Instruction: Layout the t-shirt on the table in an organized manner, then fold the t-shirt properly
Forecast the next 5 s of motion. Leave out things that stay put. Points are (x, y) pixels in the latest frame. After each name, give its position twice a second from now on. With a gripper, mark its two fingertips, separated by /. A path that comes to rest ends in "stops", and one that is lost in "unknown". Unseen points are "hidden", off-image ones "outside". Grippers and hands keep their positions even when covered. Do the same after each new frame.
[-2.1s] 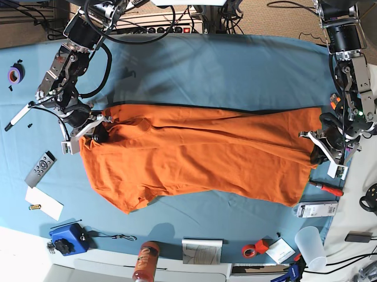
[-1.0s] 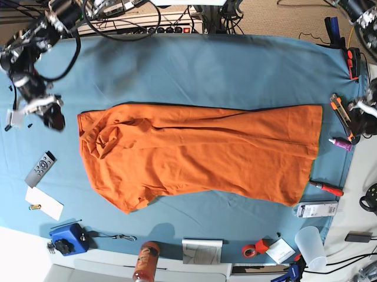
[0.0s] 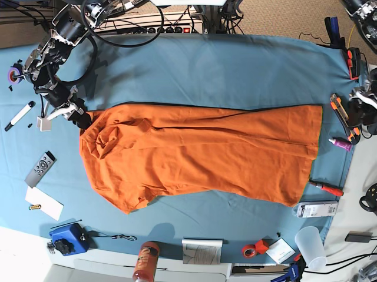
orange t-shirt: (196, 153) (196, 153) (196, 153) (196, 153) (196, 152) (196, 152) (196, 152) (196, 152) (197, 151) (190, 149) (180, 145)
robot's left gripper: (366, 126)/(354, 127) (329, 119)/(315, 121) (325, 122)/(313, 126) (314, 125)/(303, 128) (306, 128)/(305, 128) (303, 129)/(302, 130) (316, 135)/(307, 138) (330, 132)/(321, 134) (328, 130)/(327, 130) (322, 126)/(322, 127) (318, 120)/(308, 122)
robot's right gripper: (93, 123)/(89, 121) (94, 122)/(90, 120) (94, 121)/(90, 119) (94, 121)/(90, 119) (71, 122)/(71, 122) (58, 118)/(58, 117) (72, 117)/(71, 116) (101, 120)/(96, 118) (102, 119)/(102, 119) (74, 111)/(73, 111) (69, 110)/(68, 110)

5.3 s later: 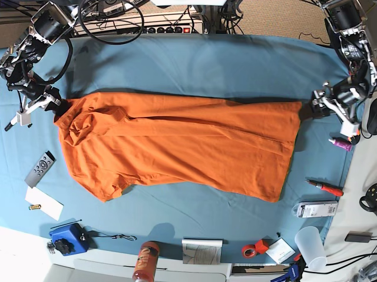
orange t-shirt: (174, 143) (174, 143) (173, 140) (173, 135) (172, 130) (172, 130) (172, 130) (172, 130) (174, 129) (177, 128) (178, 127)
robot's left gripper: (314, 121)/(304, 123) (287, 128)/(275, 129) (283, 121)/(282, 121) (289, 109)/(288, 109) (290, 101)/(279, 100) (307, 103)/(292, 99) (335, 129)/(319, 127) stops
robot's right gripper: (69, 110)/(69, 109) (70, 109)/(69, 109) (66, 114)/(65, 113) (56, 112)/(55, 112) (60, 114)/(56, 112) (34, 128)/(31, 126) (58, 178)/(51, 177) (80, 165)/(73, 165) (78, 152)/(77, 152) (84, 136)/(82, 136) (93, 136)/(88, 138)

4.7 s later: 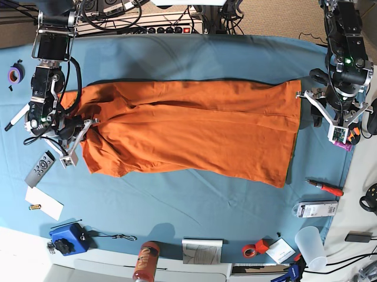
robot's left gripper: (334, 131)/(318, 129) (334, 132)/(319, 129) (337, 134)/(321, 132) (328, 137)/(312, 135) (300, 175)/(288, 173) (286, 183)/(271, 178) (274, 178)/(274, 177) (283, 180)/(282, 180) (283, 158)/(282, 158) (284, 150)/(283, 150) (286, 157)/(285, 156)
robot's right gripper: (86, 131)/(85, 131) (90, 158)/(84, 160) (83, 152)/(78, 152) (103, 160)/(98, 160) (104, 158)/(98, 158) (103, 155)/(98, 155) (99, 156)/(99, 156) (97, 171)/(97, 171) (79, 155)/(78, 155) (57, 140)/(57, 140) (70, 166)/(70, 166)

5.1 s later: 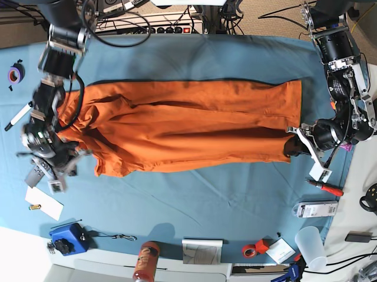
orange t-shirt: (178, 124) (179, 123) (179, 122) (180, 122) (177, 122) (175, 121) (178, 115) (176, 110) stops
robot's left gripper: (288, 156)/(287, 155) (291, 154)/(290, 154) (291, 154)/(290, 154) (290, 154)/(290, 154) (290, 154)/(290, 154) (291, 151)/(290, 151) (285, 141)/(284, 141) (289, 119)/(288, 119) (298, 124)/(280, 119) (297, 119)/(278, 118) (275, 113)/(267, 114)
robot's right gripper: (78, 168)/(78, 168) (87, 178)/(78, 178) (99, 162)/(91, 161) (117, 165)/(114, 165) (86, 175)/(85, 175) (77, 175)/(76, 175) (64, 145)/(63, 145) (66, 111)/(65, 111) (73, 104)/(71, 104) (75, 104)/(68, 104) (75, 104)/(68, 104)

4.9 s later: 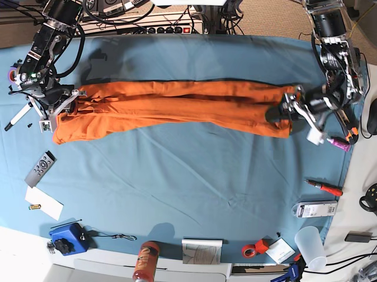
orange t-shirt: (174, 108) (177, 107) (177, 108) (168, 110) (155, 111) (151, 112) stops
robot's left gripper: (280, 116)/(268, 118) (277, 111)/(275, 111) (287, 115)/(285, 115) (235, 116)/(232, 114) (189, 119)/(187, 118) (178, 133)/(162, 120) (189, 130)/(189, 130) (153, 105)/(153, 105) (188, 120)/(188, 120) (197, 119)/(197, 119) (196, 121)/(195, 121)
robot's right gripper: (75, 104)/(68, 104) (75, 105)/(68, 105) (79, 115)/(72, 115) (78, 118)/(72, 118) (78, 118)/(72, 118) (78, 118)/(71, 118) (78, 118)/(72, 118) (82, 123)/(75, 123) (64, 142)/(58, 142) (68, 127)/(56, 125) (91, 114)/(82, 110)

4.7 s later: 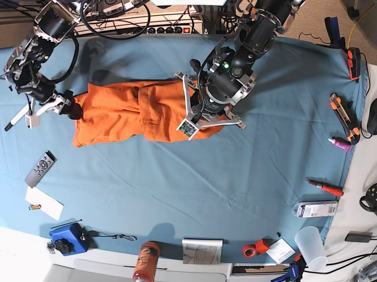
orange t-shirt: (150, 112) (152, 112) (125, 114) (106, 119) (102, 124) (101, 124) (101, 124) (104, 123) stops
robot's left gripper: (196, 120)/(196, 120) (195, 121)/(195, 120) (195, 120)/(195, 120) (228, 120)/(228, 119) (256, 126)/(255, 126) (255, 127)/(255, 127) (255, 128)/(255, 128) (230, 129)/(229, 129) (169, 103)/(169, 103) (151, 107)/(141, 96) (150, 114)/(135, 98)
robot's right gripper: (83, 113)/(73, 109) (109, 117)/(101, 114) (85, 119)/(83, 119) (38, 139)/(36, 139) (103, 129)/(100, 130) (118, 117)/(107, 121) (113, 129)/(101, 135) (61, 146)/(60, 146) (109, 117)/(109, 118) (119, 119)/(119, 119) (90, 139)/(89, 139)

